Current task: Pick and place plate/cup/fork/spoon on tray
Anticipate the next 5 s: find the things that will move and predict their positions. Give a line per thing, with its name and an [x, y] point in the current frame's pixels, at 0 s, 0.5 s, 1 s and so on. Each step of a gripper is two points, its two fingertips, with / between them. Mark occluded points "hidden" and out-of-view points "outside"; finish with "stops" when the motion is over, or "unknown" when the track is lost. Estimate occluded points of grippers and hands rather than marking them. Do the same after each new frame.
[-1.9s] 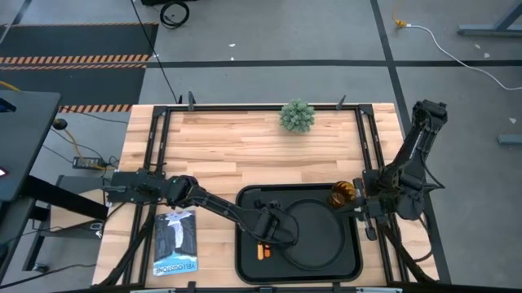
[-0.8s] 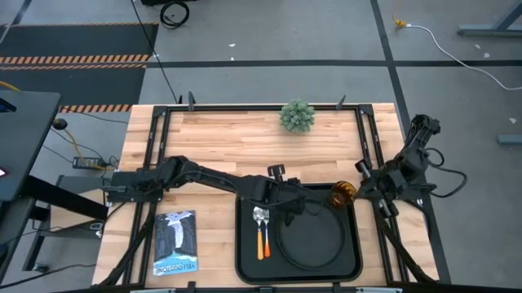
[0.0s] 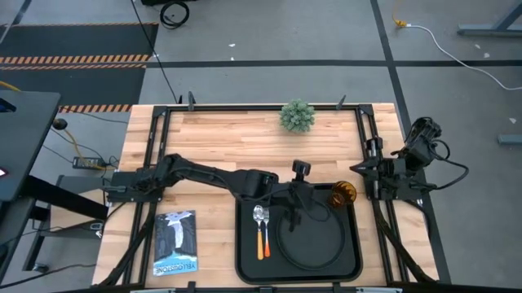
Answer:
robot's left gripper: [315, 190]/[315, 190] [314, 208]/[314, 209] [307, 212]/[307, 213] [301, 215]/[301, 216] [282, 217]/[282, 217] [267, 214]/[267, 214] [261, 220]/[261, 220] [265, 234]/[265, 234] [267, 235]/[267, 235] [265, 231]/[265, 232] [266, 229]/[266, 229]
robot's right gripper: [350, 169]/[350, 169] [348, 163]/[348, 163] [338, 159]/[338, 158] [337, 149]/[337, 149] [334, 144]/[334, 143] [335, 140]/[335, 139] stops

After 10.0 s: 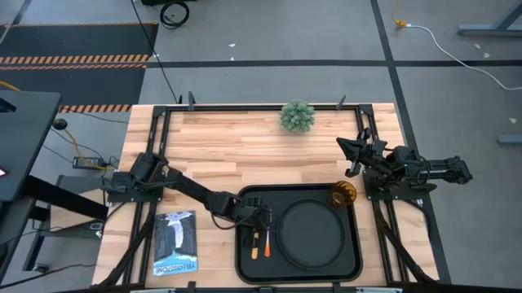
robot's left gripper: [266, 228]/[266, 229] [267, 215]/[267, 216] [239, 180]/[239, 180] [209, 162]/[209, 162] [195, 153]/[195, 153] [201, 164]/[201, 164] [201, 170]/[201, 171] stops

